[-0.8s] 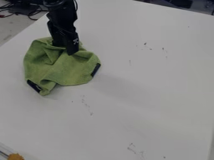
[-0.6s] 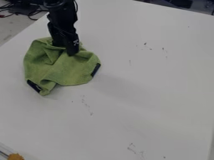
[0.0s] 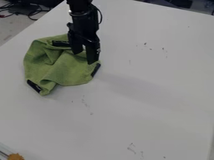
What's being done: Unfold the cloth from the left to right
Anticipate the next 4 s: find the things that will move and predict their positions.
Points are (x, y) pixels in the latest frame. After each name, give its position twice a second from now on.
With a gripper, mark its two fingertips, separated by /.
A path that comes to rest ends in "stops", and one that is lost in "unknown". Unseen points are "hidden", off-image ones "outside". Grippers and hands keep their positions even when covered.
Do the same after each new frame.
green cloth: (59, 63) (59, 63) (58, 62) (57, 62) (54, 63) (60, 68) (68, 78) (75, 89) (83, 96)
black robot gripper: (76, 54)/(91, 64) (84, 67)/(99, 75) (84, 69)/(93, 75) (83, 72)/(87, 75) (82, 58)/(85, 60) (93, 57)/(96, 60) (106, 80)/(109, 82) (113, 101)/(117, 103) (124, 108)/(127, 110)

